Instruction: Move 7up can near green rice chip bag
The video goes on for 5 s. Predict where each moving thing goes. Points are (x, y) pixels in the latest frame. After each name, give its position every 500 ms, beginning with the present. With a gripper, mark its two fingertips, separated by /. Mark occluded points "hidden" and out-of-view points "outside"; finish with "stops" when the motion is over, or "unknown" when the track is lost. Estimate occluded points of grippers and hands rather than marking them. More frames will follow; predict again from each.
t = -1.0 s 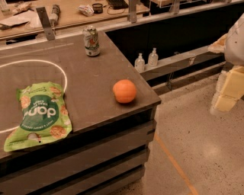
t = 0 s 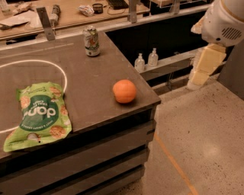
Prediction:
robot gripper: (192, 88)/(192, 30) (158, 72)/(165, 22) (147, 67)/(158, 20) (141, 61)/(154, 17) (128, 50)/(141, 15) (114, 38)/(128, 14) (103, 32)/(117, 15) (94, 32)/(107, 18) (87, 36)/(98, 25) (85, 37)/(92, 26) (85, 37)/(90, 26)

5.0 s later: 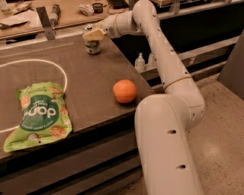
7up soda can: (91, 39) (85, 37) (76, 34) (88, 34) (91, 38) (82, 47) (61, 60) (64, 71) (73, 77) (76, 82) (77, 87)
robot gripper: (85, 37)/(90, 26) (79, 35)/(85, 24) (71, 32)/(77, 21) (82, 31)/(88, 19) (84, 34)/(91, 22) (75, 44)/(81, 31) (54, 58)/(59, 42) (57, 69)/(62, 53) (66, 76)/(72, 59) (69, 82)/(74, 63) (69, 91)/(71, 66)

